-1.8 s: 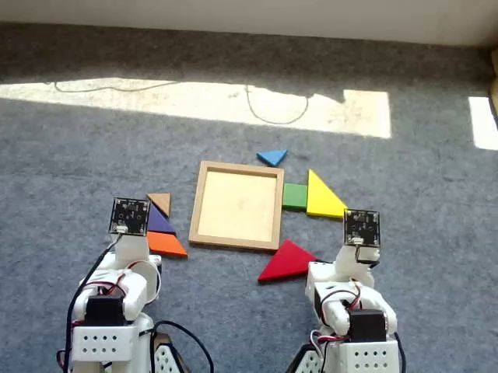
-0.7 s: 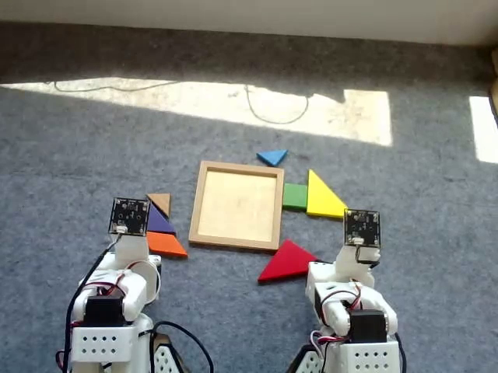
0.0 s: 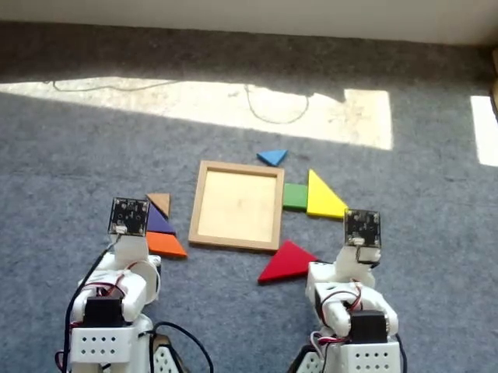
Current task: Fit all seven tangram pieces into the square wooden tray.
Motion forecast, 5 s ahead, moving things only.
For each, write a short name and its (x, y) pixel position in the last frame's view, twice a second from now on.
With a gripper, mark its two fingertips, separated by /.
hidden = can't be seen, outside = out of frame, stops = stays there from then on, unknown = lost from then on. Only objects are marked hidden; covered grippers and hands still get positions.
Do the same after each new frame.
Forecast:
large yellow triangle: (323, 199) (323, 199) (323, 199) (323, 199) (324, 199) (325, 200) (326, 200) (326, 200) (329, 200) (332, 207) (341, 248)
right gripper: (328, 263)/(340, 263) (328, 263)/(340, 263) (326, 244)/(339, 243) (324, 225)/(337, 222) (315, 210)/(332, 203) (305, 207)/(329, 194) (309, 207)/(333, 193) (309, 207)/(331, 193) (314, 206)/(335, 192) (320, 206)/(341, 196) (286, 200)/(306, 191)

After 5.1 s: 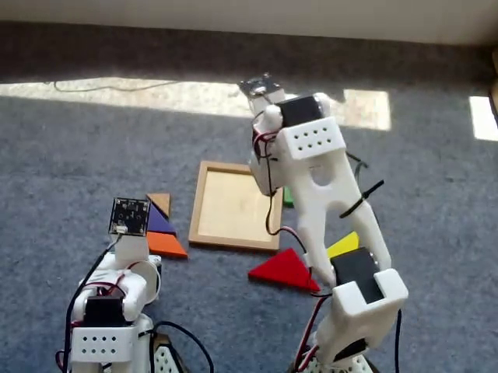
large yellow triangle: (342, 258) (342, 260) (342, 260) (342, 260) (340, 254) (338, 249) (336, 244) (295, 222) hidden hidden (268, 201)
right gripper: (277, 198)/(296, 190) (285, 214)/(304, 207) (299, 231)/(324, 226) (313, 249)/(345, 245) (315, 245)/(345, 241) (317, 240)/(345, 236) (319, 236)/(345, 232) (272, 215)/(296, 208) (251, 209)/(275, 202) (252, 205)/(276, 199) (252, 199)/(276, 193)

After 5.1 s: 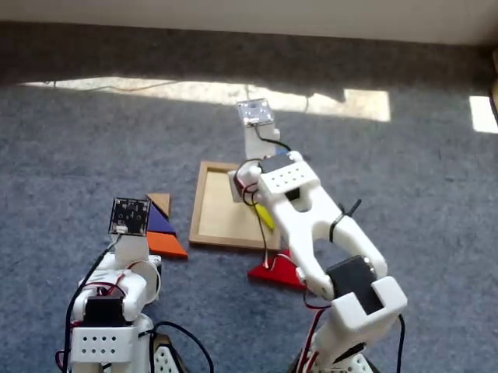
large red triangle: (286, 271) (286, 271) (286, 271) (286, 271) (286, 271) (285, 272) (291, 265) (268, 246) (246, 227) (232, 216) (232, 219)
right gripper: (252, 197)/(276, 192) (250, 208)/(274, 201) (256, 232)/(281, 219) (265, 262)/(290, 241) (269, 285)/(296, 256) (268, 284)/(289, 253) (276, 279)/(297, 251) (255, 261)/(275, 230) (234, 242)/(252, 210) (222, 232)/(239, 197) (224, 234)/(244, 194)

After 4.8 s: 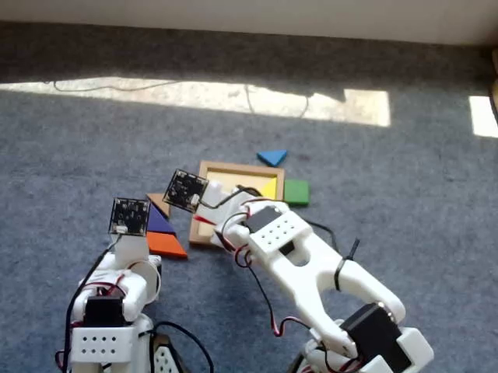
large red triangle: (233, 216) (230, 223) (230, 221) (229, 218) (239, 225) stops
green square: (296, 194) (296, 194) (296, 194) (296, 194) (296, 194) hidden (296, 194) (296, 194) (288, 189) (277, 183) (268, 178)
right gripper: (223, 232)/(240, 197) (226, 237)/(251, 190) (222, 234)/(245, 198) (218, 232)/(240, 207) (236, 245)/(255, 225) (277, 216)/(301, 206) (284, 197)/(312, 193) (283, 193)/(310, 190) (275, 190)/(300, 185) (264, 186)/(289, 179) (253, 185)/(277, 175)

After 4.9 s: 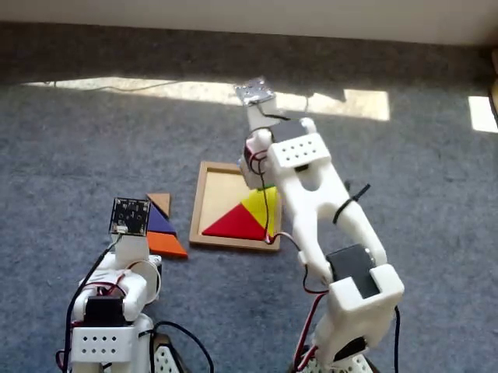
green square: (268, 178) hidden hidden (238, 191) stops
small blue triangle: hidden hidden (272, 157) hidden hidden hidden (252, 129) stops
right gripper: (256, 183)/(280, 174) (241, 192)/(263, 180) (229, 200)/(251, 184) (242, 183)/(265, 169) (256, 167)/(280, 157) (259, 162)/(284, 153) (263, 156)/(285, 147) (268, 150)/(289, 142) (271, 148)/(295, 142) (272, 148)/(297, 144) (270, 143)/(297, 139)

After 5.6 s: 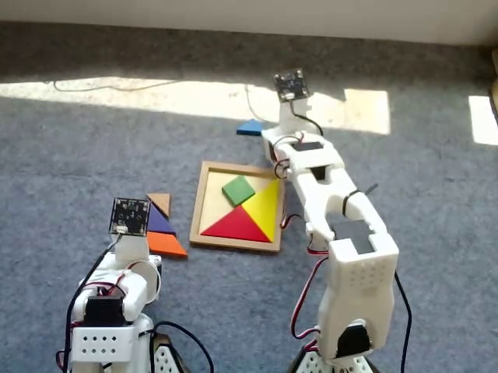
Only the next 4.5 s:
small blue triangle: (252, 129) hidden hidden hidden (252, 127) (251, 126) hidden hidden (264, 119) (264, 119)
right gripper: (268, 136)/(296, 133) (258, 131)/(286, 128) (248, 126)/(276, 123) (237, 121)/(266, 117) (250, 125)/(279, 120) (243, 132)/(272, 126) (230, 130)/(257, 122) (237, 128)/(263, 122) (275, 128)/(300, 124) (275, 100)/(300, 96)

